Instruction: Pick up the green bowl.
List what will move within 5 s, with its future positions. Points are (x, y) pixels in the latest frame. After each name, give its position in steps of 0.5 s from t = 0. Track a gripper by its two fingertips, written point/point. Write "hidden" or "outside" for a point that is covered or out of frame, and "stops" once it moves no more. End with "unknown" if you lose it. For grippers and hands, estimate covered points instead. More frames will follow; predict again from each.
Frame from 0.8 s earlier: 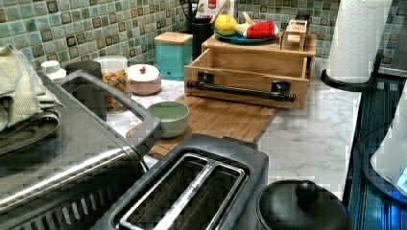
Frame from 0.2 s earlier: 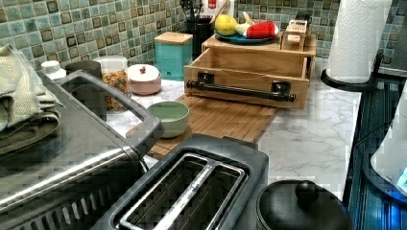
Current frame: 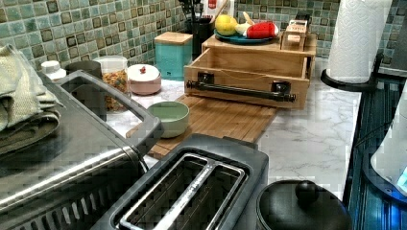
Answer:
black robot gripper: (193, 28)/(195, 29) (191, 52)/(194, 53) (181, 77)/(184, 77) (163, 83)/(184, 84) (154, 86)/(186, 88) (158, 84)/(193, 86) (166, 94)/(202, 96) (169, 109)/(205, 112) (173, 116)/(199, 119) (177, 121)/(192, 124) (181, 126)/(186, 129)

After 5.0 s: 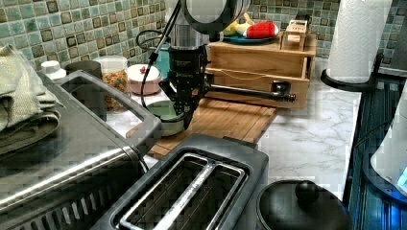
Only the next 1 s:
green bowl: (166, 118) (175, 101) (185, 83)
black robot gripper: (181, 126)/(186, 129) (192, 108)/(197, 110) (203, 89)/(208, 91)

